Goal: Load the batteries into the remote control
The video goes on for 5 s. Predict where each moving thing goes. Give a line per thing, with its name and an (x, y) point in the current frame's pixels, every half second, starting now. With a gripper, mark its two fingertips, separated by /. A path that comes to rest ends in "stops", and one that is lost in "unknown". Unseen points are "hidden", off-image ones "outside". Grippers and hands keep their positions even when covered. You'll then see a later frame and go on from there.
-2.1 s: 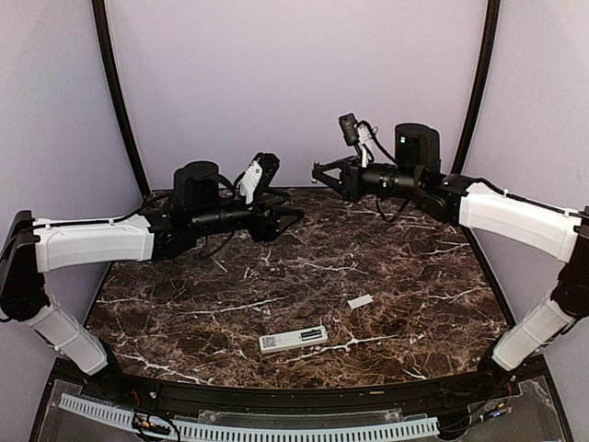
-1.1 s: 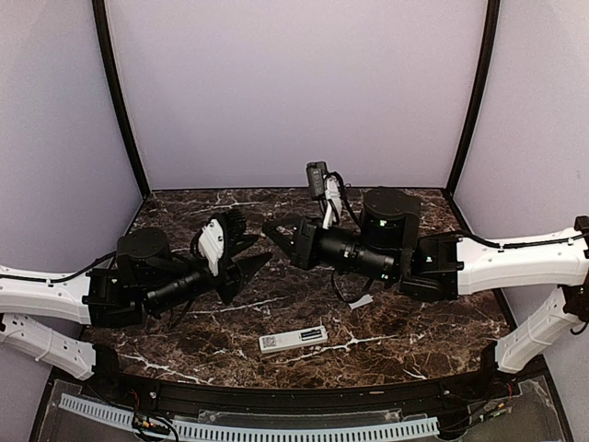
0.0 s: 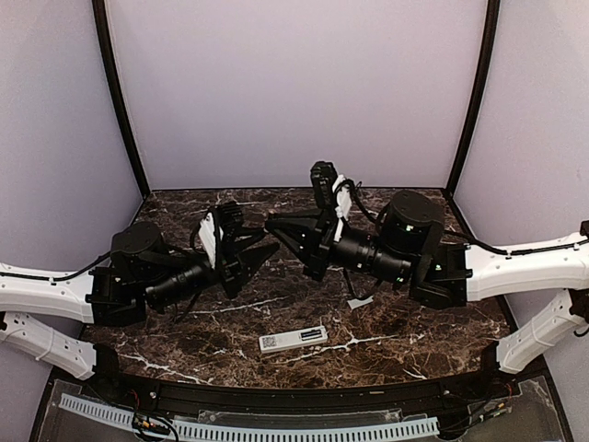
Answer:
small battery: (269, 223) (267, 226) (253, 239) (228, 261) (218, 276) hidden hidden hidden hidden hidden (258, 315)
robot's left gripper: (270, 231)/(278, 245) (269, 229)/(275, 237) (267, 229)/(270, 232) (226, 254)/(228, 256) (225, 299)/(227, 300) (237, 330)/(239, 332) (239, 336)/(241, 338) (242, 339)/(244, 341) (244, 339)/(246, 342) (250, 328)/(252, 331) (257, 318)/(258, 321)
robot's right gripper: (267, 223)/(268, 221) (264, 227)/(265, 225) (261, 228)/(266, 222) (312, 255)/(326, 254) (319, 332)/(335, 329) (319, 329)/(331, 327) (319, 329)/(327, 328) (318, 331)/(325, 330) (319, 332)/(325, 330) (310, 308)/(322, 304) (268, 298)/(279, 294)

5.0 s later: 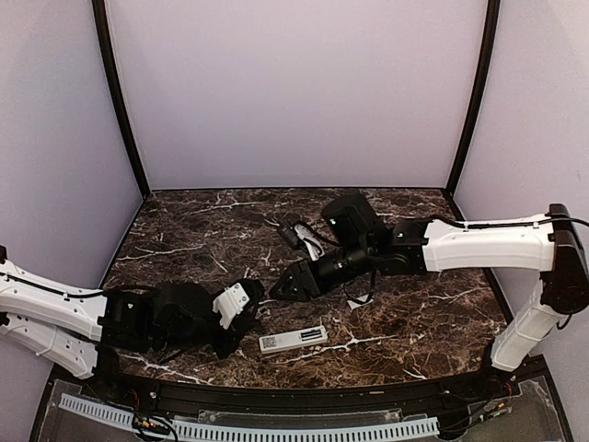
small battery: (258, 315) (256, 312) (255, 312) (270, 277) (273, 268) (274, 269) (273, 270) (272, 274) (274, 285) (284, 305) (300, 324)
robot's left gripper: (257, 318)/(258, 321) (256, 316)/(258, 319) (254, 315)/(256, 319) (236, 280)/(249, 310) (269, 275)/(275, 289) (254, 257)/(263, 275) (260, 267)/(270, 288) (270, 275)/(273, 282) (269, 279)/(270, 282) (285, 327)/(285, 330) (295, 326)/(295, 328)
robot's right gripper: (271, 296)/(282, 292) (259, 309)/(264, 307) (261, 307)/(262, 307) (284, 268)/(284, 268) (283, 263)/(284, 263) (284, 266)/(285, 266) (282, 266)/(283, 266) (282, 269)/(282, 269) (288, 270)/(295, 272) (324, 305)/(336, 307) (327, 314)/(338, 316)

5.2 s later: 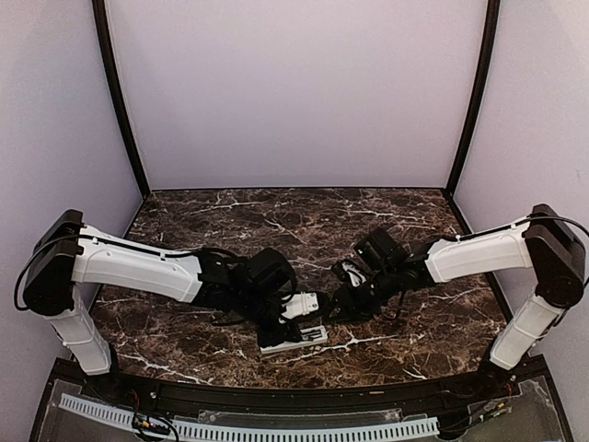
robot's left gripper: (299, 337)/(299, 339) (299, 337)/(299, 339) (300, 329)/(300, 331) (299, 334)/(299, 336) (299, 335)/(300, 337) (301, 336)/(302, 337) (307, 333)/(309, 339) (304, 329)/(308, 344) (275, 317)/(285, 336) (235, 322)/(251, 335) (237, 325)/(252, 337)
robot's right gripper: (325, 318)/(337, 320) (324, 321)/(334, 322) (323, 324)/(333, 326) (322, 324)/(332, 325) (321, 323)/(331, 325) (319, 323)/(329, 325) (319, 323)/(329, 325) (323, 326)/(333, 327) (314, 317)/(331, 316) (300, 327)/(333, 318) (300, 336)/(330, 326)

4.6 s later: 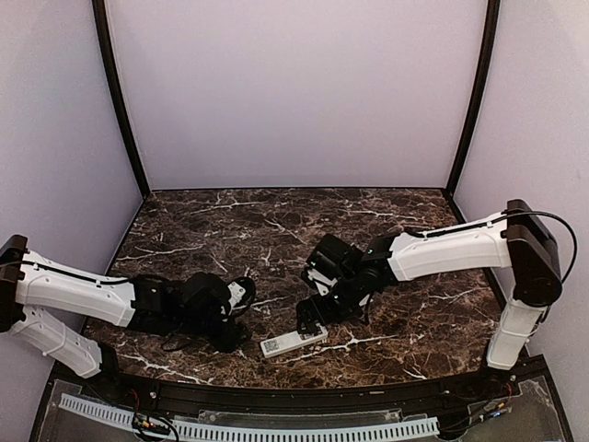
robot's left gripper: (234, 324)/(250, 336) (238, 326)/(253, 338) (240, 326)/(255, 338) (240, 326)/(255, 339) (240, 326)/(255, 339) (240, 326)/(255, 339) (247, 326)/(260, 345) (253, 332)/(267, 361) (263, 342)/(271, 361) stops
robot's right gripper: (299, 331)/(331, 321) (301, 337)/(329, 328) (299, 338)/(326, 329) (301, 337)/(325, 330) (304, 336)/(325, 329) (303, 337)/(328, 328) (301, 326)/(332, 310) (327, 252)/(348, 245) (306, 316)/(312, 315) (305, 332)/(309, 331) (302, 337)/(309, 335)

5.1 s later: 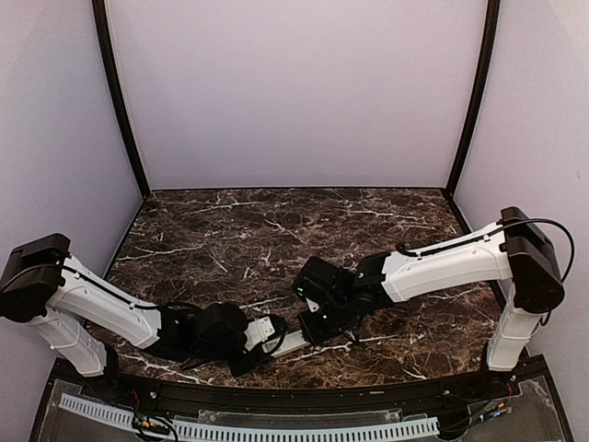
robot's right gripper: (305, 337)/(311, 335) (305, 334)/(311, 331) (303, 332)/(306, 330) (303, 333)/(305, 332) (306, 333)/(306, 333) (306, 328)/(310, 326) (310, 323)/(310, 323) (309, 335)/(309, 335) (311, 323)/(311, 322) (322, 329)/(322, 329) (311, 321)/(311, 321)

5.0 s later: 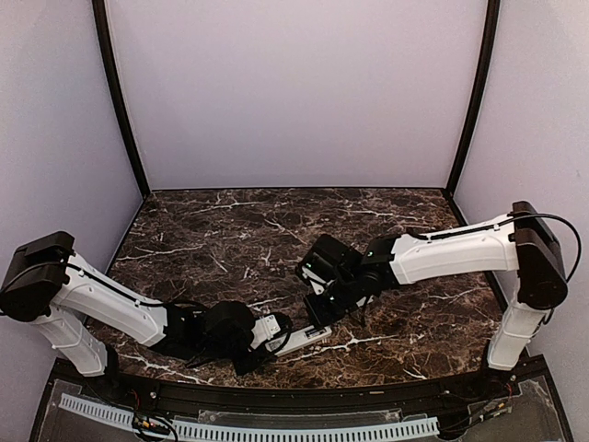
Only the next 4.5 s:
robot's left gripper: (269, 344)/(275, 357) (269, 344)/(275, 357) (269, 344)/(275, 357) (269, 344)/(275, 357) (269, 344)/(275, 357) (268, 338)/(279, 363) (267, 328)/(280, 357) stops
robot's right gripper: (311, 321)/(311, 321) (308, 332)/(309, 332) (309, 330)/(309, 329) (312, 333)/(312, 333) (311, 334)/(311, 334) (327, 293)/(339, 289) (343, 308)/(354, 302) (350, 305)/(355, 302) (350, 303)/(353, 301) (350, 306)/(350, 306)

